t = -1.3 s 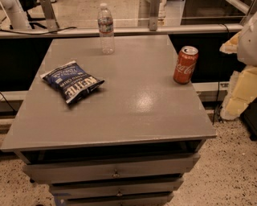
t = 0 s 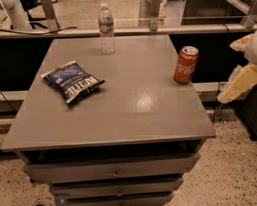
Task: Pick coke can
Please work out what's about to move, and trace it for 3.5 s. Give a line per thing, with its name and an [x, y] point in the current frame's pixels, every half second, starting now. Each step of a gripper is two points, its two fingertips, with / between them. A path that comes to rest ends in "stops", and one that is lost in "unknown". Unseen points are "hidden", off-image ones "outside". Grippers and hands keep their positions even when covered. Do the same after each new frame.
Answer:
red coke can: [186, 65] [186, 65] [186, 65] [186, 65] [186, 65] [186, 65] [187, 62] [180, 55]
robot gripper: [220, 99]/[231, 46] [210, 92]/[224, 48] [199, 84]/[218, 50] [189, 78]/[210, 52] [180, 78]/[200, 54] [177, 73]/[193, 58] [178, 68]/[191, 58] [172, 61]/[185, 52]

